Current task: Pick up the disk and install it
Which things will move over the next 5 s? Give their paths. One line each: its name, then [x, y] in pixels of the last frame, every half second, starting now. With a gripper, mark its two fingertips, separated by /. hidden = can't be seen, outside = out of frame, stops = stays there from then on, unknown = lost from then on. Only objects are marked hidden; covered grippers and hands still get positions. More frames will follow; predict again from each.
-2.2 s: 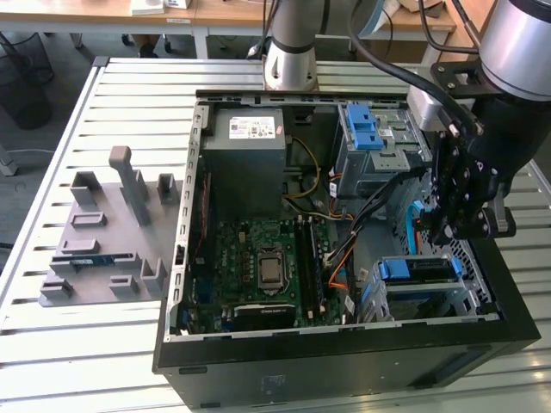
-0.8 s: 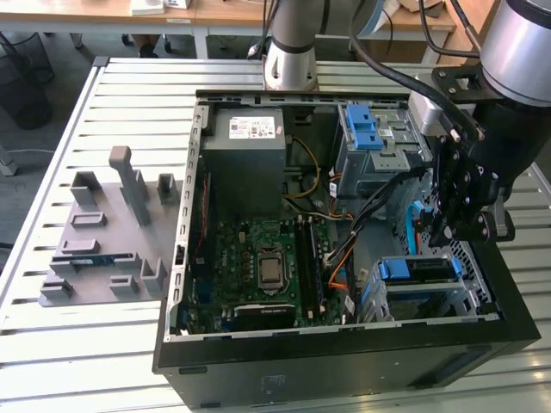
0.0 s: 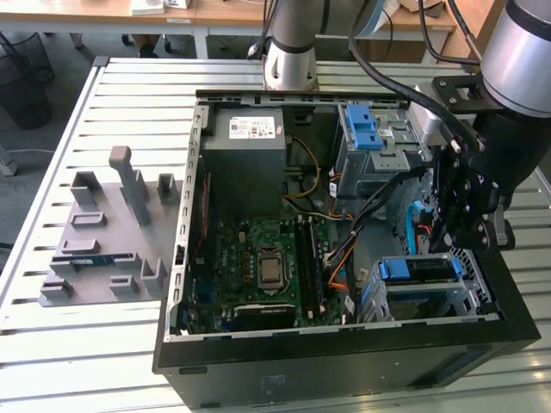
black robot gripper: [425, 234]/[432, 251] [426, 236]/[432, 253] [426, 239]/[432, 255] [427, 241]/[432, 257] [428, 243]/[432, 259] [429, 245]/[433, 261] stops

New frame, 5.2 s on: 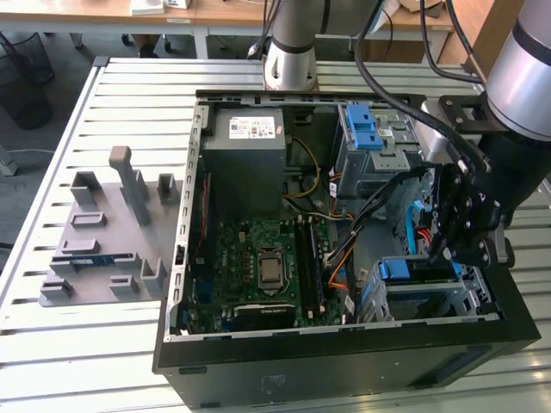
black robot gripper: [428, 250]/[430, 265] [427, 250]/[430, 266] [427, 250]/[430, 266] [428, 250]/[430, 266] [431, 248]/[434, 264] [433, 245]/[437, 262] [433, 244]/[437, 261] [434, 243]/[437, 261] [434, 242]/[437, 260] [434, 242]/[437, 260] [436, 237]/[440, 254]

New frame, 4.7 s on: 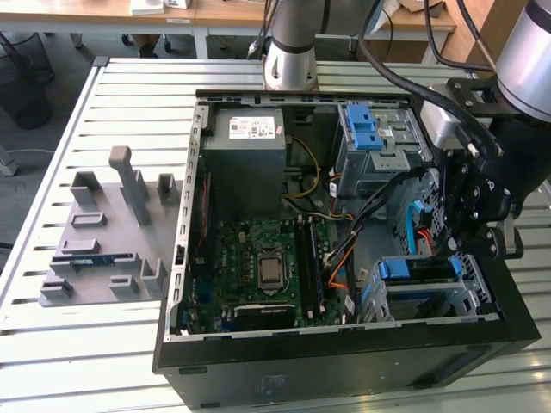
black robot gripper: [435, 239]/[439, 256] [437, 236]/[441, 253] [437, 234]/[441, 250] [435, 234]/[439, 250] [433, 232]/[437, 248] [431, 229]/[436, 246] [429, 227]/[434, 243] [428, 224]/[432, 240] [427, 221]/[431, 237] [426, 218]/[430, 234] [425, 216]/[430, 231]

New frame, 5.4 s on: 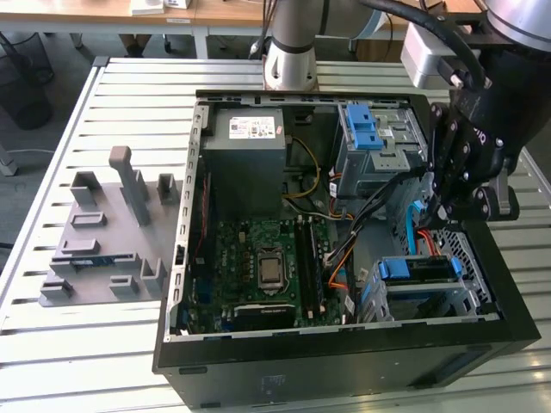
black robot gripper: [424, 213]/[429, 229] [422, 208]/[428, 224] [421, 203]/[426, 218] [420, 198]/[425, 213] [419, 194]/[424, 209] [418, 195]/[424, 211] [416, 197]/[423, 213] [416, 199]/[423, 216] [415, 202]/[422, 219] [414, 204]/[422, 222] [415, 206]/[422, 222]

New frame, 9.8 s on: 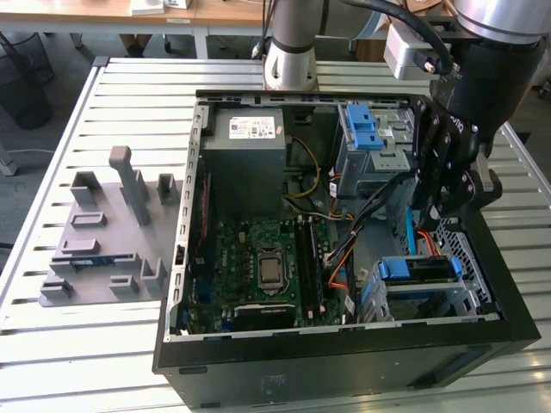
black power connector with red wires: [425, 221] [425, 222] [425, 223] [425, 224] [425, 224] [425, 226] [425, 227] [424, 229] [424, 233] stops
black robot gripper: [412, 206]/[424, 231] [413, 210]/[422, 232] [413, 214]/[421, 234] [413, 218]/[419, 236] [413, 222]/[418, 237] [413, 223]/[418, 238] [412, 223]/[418, 238] [412, 224]/[418, 240] [412, 228]/[418, 244] stops

